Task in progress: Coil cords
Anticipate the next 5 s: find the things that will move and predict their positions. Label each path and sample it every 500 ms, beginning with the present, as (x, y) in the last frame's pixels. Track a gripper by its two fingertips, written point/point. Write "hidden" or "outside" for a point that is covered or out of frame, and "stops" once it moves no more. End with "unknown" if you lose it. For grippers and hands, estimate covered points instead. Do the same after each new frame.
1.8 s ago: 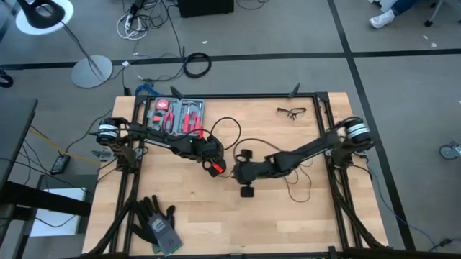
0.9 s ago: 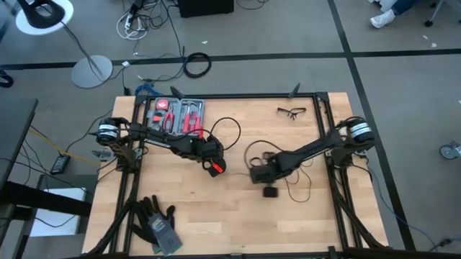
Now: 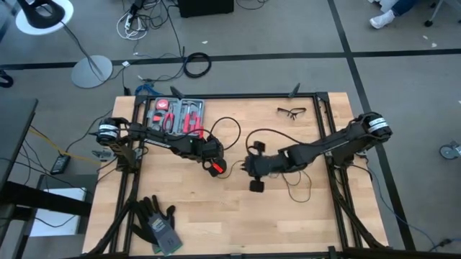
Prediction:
robot's right gripper: (243, 168)/(243, 166) (229, 179)/(228, 172) (230, 179)/(229, 178) (276, 176)/(276, 176) (263, 174)/(263, 174) (231, 176)/(231, 172) (236, 178)/(236, 176) (288, 184)/(288, 184) (278, 177)/(278, 176) (233, 183)/(233, 177) (229, 185)/(229, 181)

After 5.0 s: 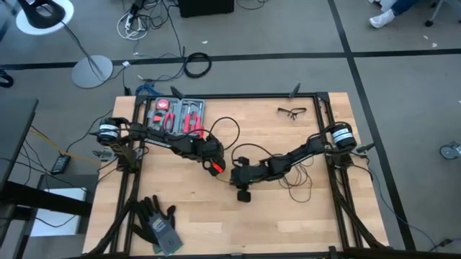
robot's right gripper: (229, 185)/(229, 181) (272, 180)/(272, 180) (280, 173)/(280, 172) (239, 174)/(241, 168) (227, 182)/(228, 175) (245, 181)/(245, 181) (300, 176)/(300, 176) (255, 174)/(256, 171) (230, 177)/(231, 172) (226, 175)/(226, 170) (229, 172)/(229, 169)

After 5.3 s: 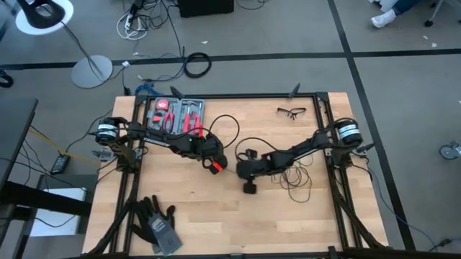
black cord spool: (220, 162) (219, 162) (218, 162) (218, 161) (218, 160) (219, 160) (219, 160) (216, 160) (209, 158) (205, 157) (205, 157)
thin black cord: (288, 175) (288, 175) (287, 176) (287, 176) (285, 176) (280, 175) (275, 173) (265, 171) (250, 167) (244, 164) (244, 163)
robot's left gripper: (209, 146)/(220, 160) (209, 146)/(219, 160) (208, 147)/(218, 160) (212, 144)/(222, 158) (211, 139)/(219, 155) (209, 143)/(216, 161) (211, 143)/(218, 160) (210, 146)/(216, 163) (204, 145)/(210, 162) (203, 144)/(209, 162) (200, 146)/(205, 163)
robot's right gripper: (240, 175)/(240, 175) (274, 177)/(274, 177) (281, 172)/(281, 171) (257, 172)/(257, 170) (255, 166)/(255, 164) (276, 167)/(276, 165) (278, 175)/(279, 174) (250, 171)/(251, 170) (223, 162)/(223, 160) (228, 160)/(228, 159) (263, 163)/(263, 161)

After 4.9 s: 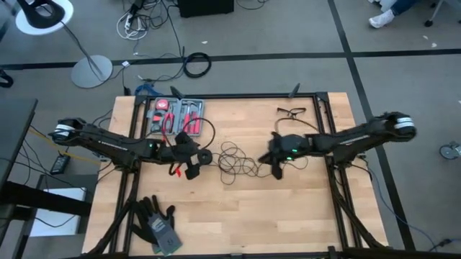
robot's left gripper: (201, 145)/(207, 162) (190, 145)/(196, 161) (186, 143)/(191, 159) (182, 138)/(185, 155) (179, 138)/(180, 156) (181, 146)/(179, 165) (181, 145)/(179, 164) (180, 145)/(178, 164) (180, 143)/(178, 161) (180, 142)/(178, 159) (179, 156)/(179, 157)
robot's right gripper: (257, 160)/(257, 159) (277, 159)/(277, 157) stops

